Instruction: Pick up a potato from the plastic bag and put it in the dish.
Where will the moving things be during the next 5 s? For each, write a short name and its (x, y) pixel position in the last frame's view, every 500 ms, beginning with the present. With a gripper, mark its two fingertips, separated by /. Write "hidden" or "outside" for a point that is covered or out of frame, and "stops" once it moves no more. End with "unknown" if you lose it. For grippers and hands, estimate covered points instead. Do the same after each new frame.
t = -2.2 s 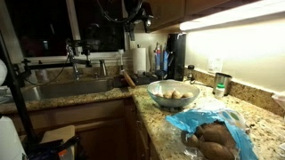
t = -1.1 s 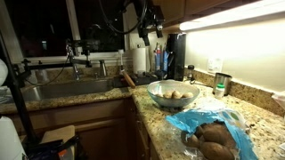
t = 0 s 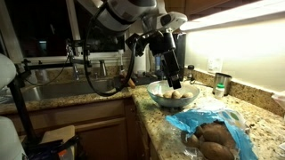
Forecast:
gripper: (177, 88)/(172, 87) (177, 90)/(173, 87) (191, 100)/(187, 95) (217, 124)/(210, 110) (224, 136)/(214, 116) (224, 141)/(214, 121) (223, 148)/(213, 127) (226, 158)/(216, 136) outside/(216, 137) outside/(213, 142) outside/(215, 143)

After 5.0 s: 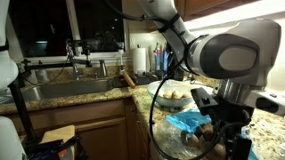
large brown potato: (216, 152) (217, 152) (218, 152) (219, 152) (218, 152) (217, 152) (217, 152) (217, 151) (217, 151) (216, 140) (209, 119)
gripper: outside/(215, 143) outside/(216, 144) outside/(219, 147) outside/(221, 150) outside/(221, 151) outside/(215, 143) (221, 158)/(211, 141) outside/(212, 143) outside/(214, 149) (222, 151)/(215, 139) (213, 122)/(205, 117)

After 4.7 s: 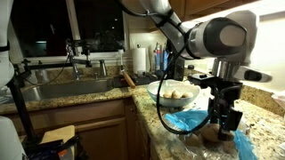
large brown potato: (216, 133) (205, 112) (194, 93) (184, 80) (179, 75) (181, 71) (179, 73) (175, 76) (172, 79) (172, 83) (171, 88)
gripper: (221, 141)/(213, 131) (209, 115)/(201, 111) (200, 96)/(192, 95) (187, 81)/(180, 81) (184, 75)/(175, 77) (189, 69)/(178, 71) (188, 69)/(177, 70) (181, 76)/(171, 75) (177, 81)/(167, 80) (177, 85)/(166, 84) (176, 90)/(165, 89)

